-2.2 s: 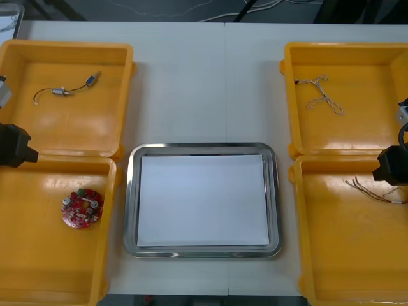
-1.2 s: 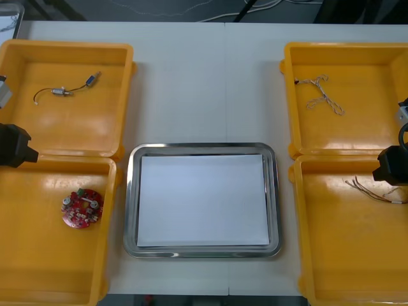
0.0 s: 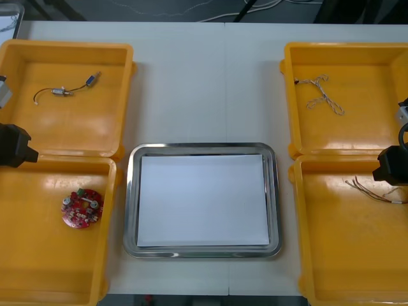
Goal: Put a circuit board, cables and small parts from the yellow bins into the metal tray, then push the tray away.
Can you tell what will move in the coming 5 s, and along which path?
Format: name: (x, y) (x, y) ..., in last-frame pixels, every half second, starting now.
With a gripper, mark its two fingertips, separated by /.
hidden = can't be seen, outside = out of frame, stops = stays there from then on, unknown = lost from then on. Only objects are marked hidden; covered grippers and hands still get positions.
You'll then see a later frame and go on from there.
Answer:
robot's left gripper: (35, 158)/(9, 158) (35, 158)/(9, 158) (35, 158)/(9, 158) (31, 169)/(5, 169) (33, 167)/(8, 167) (31, 175)/(7, 173) (57, 183)/(34, 180) (69, 190)/(47, 189) (73, 196)/(52, 194) (71, 203)/(51, 202) (72, 206)/(59, 204)
robot's right gripper: (375, 178)/(400, 178) (375, 178)/(400, 178) (375, 178)/(400, 178) (373, 179)/(398, 180) (379, 175)/(400, 167) (382, 181)/(398, 169) (379, 190)/(393, 175) (381, 200)/(393, 184) (382, 204)/(394, 188) (373, 207)/(383, 191) (372, 204)/(376, 197)

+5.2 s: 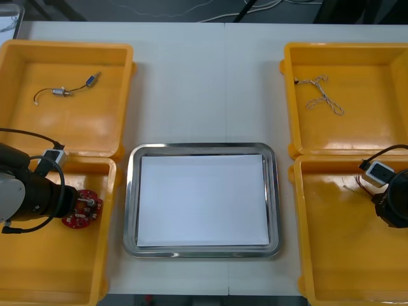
round red circuit board: (82, 209) (84, 206) (61, 218) (38, 230) (35, 233) (31, 237) (34, 239) stops
multicolored wire harness: (381, 194) (379, 196) (373, 205) (366, 213) (364, 216) (361, 220) stops
robot's left gripper: (69, 204)/(63, 203) (71, 201)/(65, 200) (50, 214)/(44, 213) (24, 224)/(18, 223) (12, 230)/(5, 229) (16, 231)/(9, 230) (22, 234)/(15, 233) (23, 234)/(12, 233) (26, 237)/(7, 235) (25, 216)/(6, 214) (28, 219)/(11, 218)
robot's right gripper: (374, 200)/(374, 200) (372, 202)/(373, 202) (367, 210)/(367, 210) (362, 218)/(362, 218) (360, 224)/(367, 215) (362, 225)/(374, 210) (373, 225)/(382, 207) (377, 222)/(385, 204) (373, 235)/(381, 218) (365, 241)/(372, 224) (363, 244)/(370, 228)

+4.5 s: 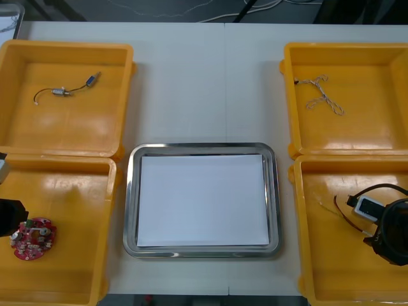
round red circuit board: (34, 239) (34, 239) (34, 239) (34, 239) (34, 239) (35, 238) (27, 221) (27, 210) (62, 203) (98, 195) (130, 198)
multicolored wire harness: (361, 220) (361, 220) (361, 220) (362, 220) (364, 220) (374, 218) (386, 207) (390, 199) (380, 184) (371, 169) (355, 172)
robot's left gripper: (25, 216)/(6, 214) (28, 219)/(11, 218) (35, 222)/(19, 221) (36, 223)/(21, 223) (32, 225)/(28, 225) (32, 225)/(29, 224) (24, 208)/(21, 208) (24, 196)/(20, 196) (53, 182)/(49, 182) (91, 180)/(86, 180) (121, 183)/(117, 182)
robot's right gripper: (365, 241)/(372, 224) (363, 244)/(370, 228) (361, 246)/(367, 230) (365, 237)/(366, 236) (367, 237)/(367, 236) (383, 232)/(383, 231) (391, 222)/(391, 222) (396, 216)/(396, 216) (401, 205)/(402, 205) (376, 181)/(377, 181) (352, 185)/(353, 185)

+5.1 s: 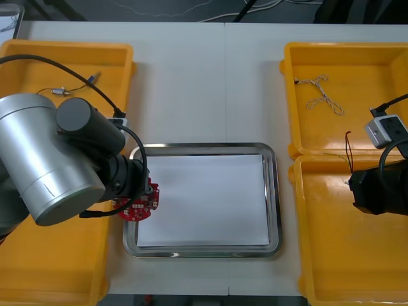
round red circuit board: (136, 199) (143, 205) (149, 211) (156, 217) (159, 219) (158, 216) stops
multicolored wire harness: (352, 173) (352, 173) (352, 173) (352, 173) (352, 173) (352, 173) (352, 173) (349, 174) (329, 182) (288, 197) (253, 213)
robot's left gripper: (129, 184)/(125, 184) (144, 186)/(141, 186) (150, 197)/(146, 197) (150, 204)/(146, 204) (152, 207)/(149, 207) (152, 202)/(149, 202) (159, 202)/(142, 202) (148, 205)/(128, 206) (128, 169)/(106, 174) (72, 170)/(46, 169) (36, 177)/(8, 174)
robot's right gripper: (351, 186)/(352, 186) (351, 186)/(352, 186) (351, 186)/(352, 186) (351, 186)/(352, 186) (351, 186)/(352, 186) (351, 186)/(352, 186) (351, 186)/(352, 186) (351, 186)/(352, 186) (328, 194)/(329, 194) (291, 213)/(292, 213) (260, 217)/(260, 217)

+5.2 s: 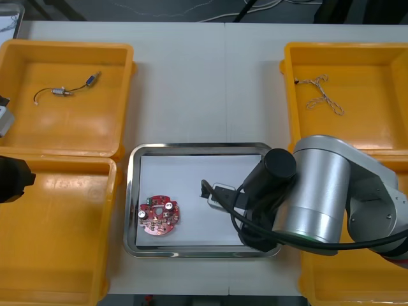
multicolored wire harness: (240, 219) (227, 225) (227, 222) stops
robot's left gripper: (32, 179)/(6, 174) (27, 149)/(6, 137) (39, 124)/(22, 113) (46, 99)/(31, 87) (40, 94)/(27, 79) (51, 88)/(37, 73) (54, 90)/(42, 74) (53, 100)/(42, 85) (57, 98)/(48, 83) (61, 99)/(52, 86) (62, 98)/(53, 85)
robot's right gripper: (250, 222)/(251, 222) (238, 235)/(238, 235) (235, 235)/(239, 220) (241, 232)/(247, 213) (260, 203)/(270, 186) (279, 160)/(294, 148) (316, 147)/(337, 144) (356, 143)/(378, 142) (367, 139)/(388, 137) (356, 101)/(376, 97) (348, 93)/(367, 89)

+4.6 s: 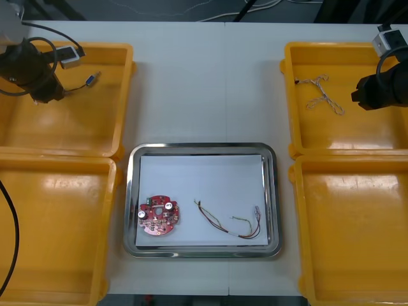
silver solenoid with wire: (56, 93) (56, 93) (56, 93) (56, 93) (56, 94) (57, 98) (58, 101) (50, 97) (43, 105) (37, 116) (31, 127)
bundled white twisted cable: (321, 94) (321, 94) (321, 94) (321, 94) (324, 96) (334, 100) (344, 105) (348, 116) stops
robot's left gripper: (61, 97)/(53, 84) (62, 98)/(53, 85) (65, 99)/(56, 86) (66, 97)/(57, 83) (67, 98)/(59, 86) (68, 96)/(65, 93) (69, 98)/(66, 94) (65, 98)/(63, 94) (47, 94)/(44, 90) (40, 92)/(34, 88) (40, 113)/(34, 111)
robot's right gripper: (354, 98)/(373, 93) (348, 92)/(366, 88) (329, 95)/(346, 93) (316, 99)/(331, 97) (322, 100)/(322, 100) (336, 103)/(336, 103) (351, 102)/(351, 102) (358, 114)/(363, 112) (356, 109)/(367, 102) (350, 107)/(360, 97) (341, 115)/(352, 101)

